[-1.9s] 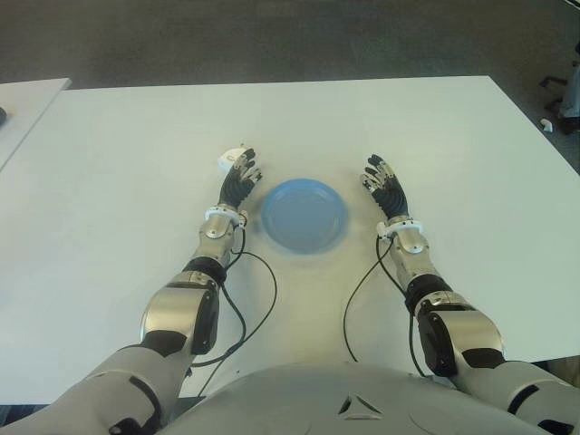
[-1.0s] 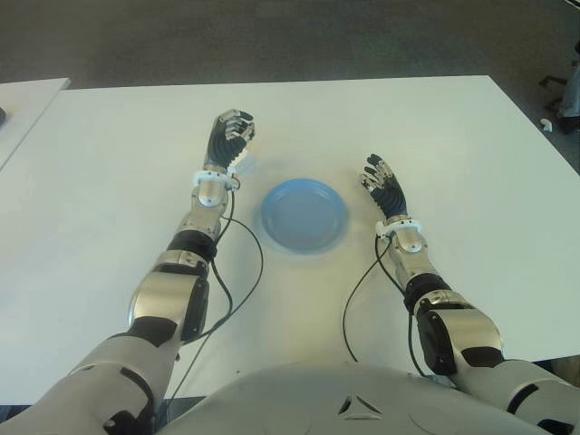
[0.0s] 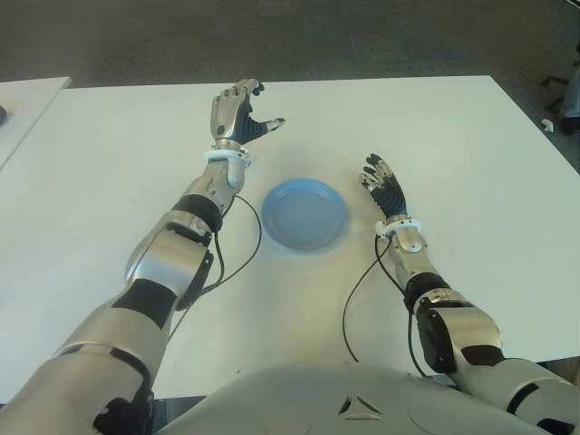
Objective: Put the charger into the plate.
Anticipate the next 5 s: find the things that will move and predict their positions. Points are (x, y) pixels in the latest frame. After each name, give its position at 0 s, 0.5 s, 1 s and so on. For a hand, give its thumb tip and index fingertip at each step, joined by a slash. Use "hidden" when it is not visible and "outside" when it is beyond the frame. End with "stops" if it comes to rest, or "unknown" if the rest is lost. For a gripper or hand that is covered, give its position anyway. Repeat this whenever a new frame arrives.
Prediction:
white charger: (236, 160) hidden hidden hidden hidden hidden hidden hidden hidden (227, 170) (223, 184)
left robot hand: (284, 120)/(263, 87) (288, 139)/(265, 106) (288, 152)/(264, 120) (284, 160)/(262, 128) (280, 168)/(259, 136) (276, 174)/(255, 142) (270, 177)/(251, 145) (264, 180)/(247, 147) (258, 183)/(244, 151) (250, 187)/(241, 154) (240, 205)/(238, 168)

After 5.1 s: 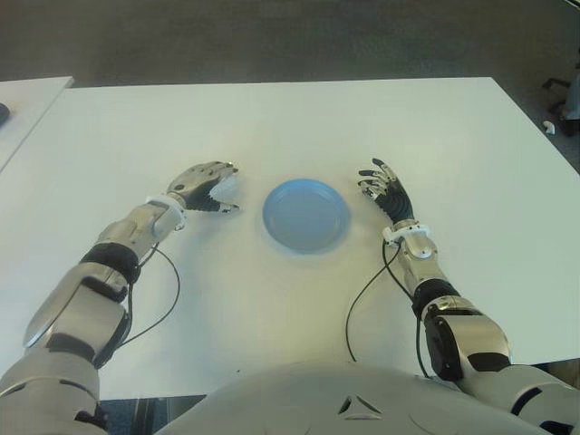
left robot hand: (238, 208)/(237, 169) (240, 218)/(242, 179) (237, 229)/(242, 187) (235, 226)/(241, 184) (237, 227)/(243, 185) (237, 227)/(243, 185) (235, 189)/(224, 150) (231, 179)/(213, 146) (228, 181)/(209, 149) (228, 184)/(211, 151) (228, 186)/(213, 153)

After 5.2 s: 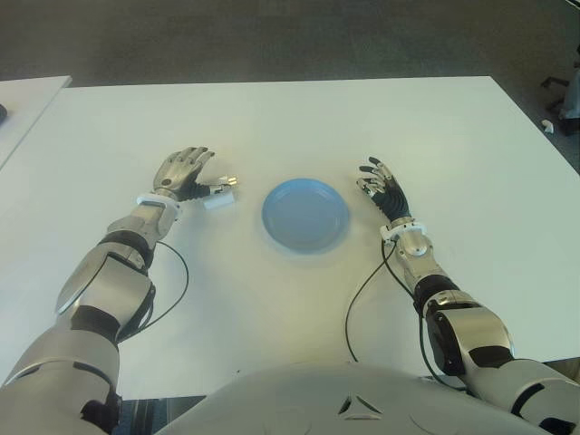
white charger: (217, 193) (217, 193) (217, 193) (217, 193) (218, 193) (218, 194) (220, 193) (221, 192) (223, 191) (225, 191) (235, 165)
left robot hand: (228, 188)/(214, 154) (228, 187)/(214, 151) (226, 186)/(212, 150) (228, 195)/(216, 158) (233, 201)/(220, 165) (238, 206)/(224, 173) (239, 207)/(225, 174) (238, 207)/(226, 173) (239, 206)/(228, 172) (241, 204)/(230, 170) (254, 179)/(240, 144)

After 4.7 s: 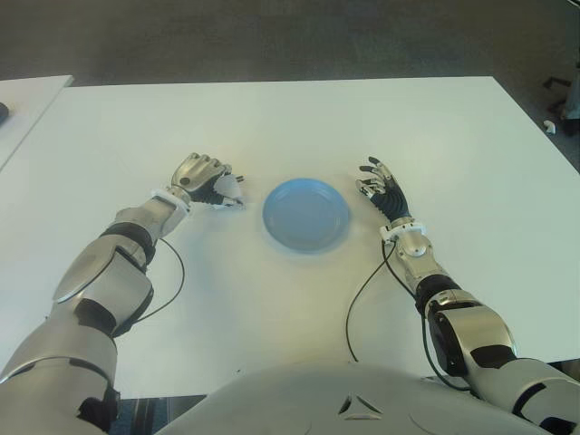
white charger: (226, 190) (242, 148) (274, 160) (306, 172) (337, 205) (339, 215) (334, 212) stops
blue plate: (304, 215) (304, 215) (304, 215) (304, 215) (310, 215) (325, 224) stops
left robot hand: (243, 203)/(231, 169) (262, 162)/(246, 128) (291, 172)/(277, 137) (319, 182)/(309, 147) (334, 201)/(332, 169) (330, 213)/(330, 183) (329, 214)/(329, 184) (326, 210)/(326, 179) (318, 192)/(317, 155) (309, 173)/(309, 131) (286, 155)/(280, 121)

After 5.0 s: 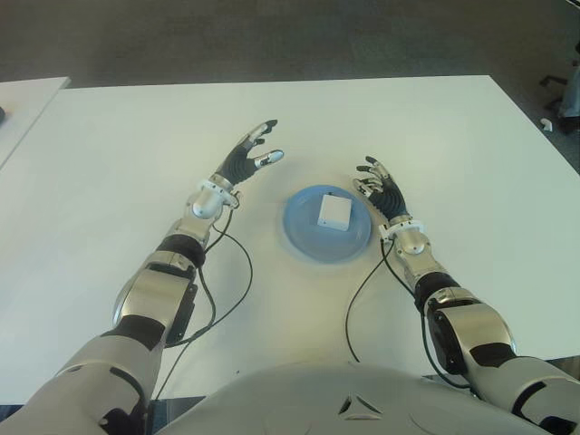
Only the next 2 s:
left robot hand: (283, 154)/(276, 121) (266, 158)/(251, 134) (257, 163)/(238, 145) (255, 169)/(237, 153) (256, 170)/(237, 154)

